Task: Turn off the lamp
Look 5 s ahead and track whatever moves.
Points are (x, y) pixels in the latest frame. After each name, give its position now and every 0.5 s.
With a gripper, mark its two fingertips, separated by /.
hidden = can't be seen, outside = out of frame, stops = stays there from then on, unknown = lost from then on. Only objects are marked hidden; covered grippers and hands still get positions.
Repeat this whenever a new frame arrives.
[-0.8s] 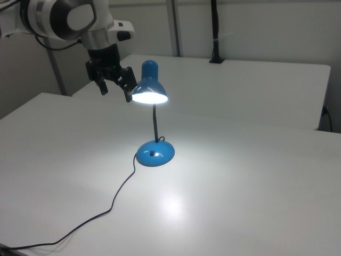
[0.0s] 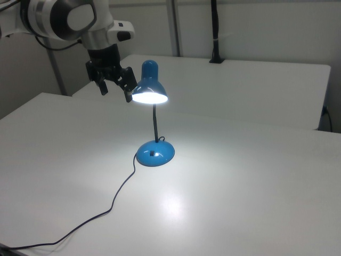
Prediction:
gripper: (130, 100)/(107, 94) (130, 101)/(107, 95) (127, 106)/(102, 101) (134, 119)/(104, 120) (134, 148)/(120, 149) (138, 156)/(138, 156) (144, 156)/(144, 156) (146, 155)/(146, 155) (149, 154)/(149, 154) (152, 154)/(152, 154) (152, 156)/(152, 156)

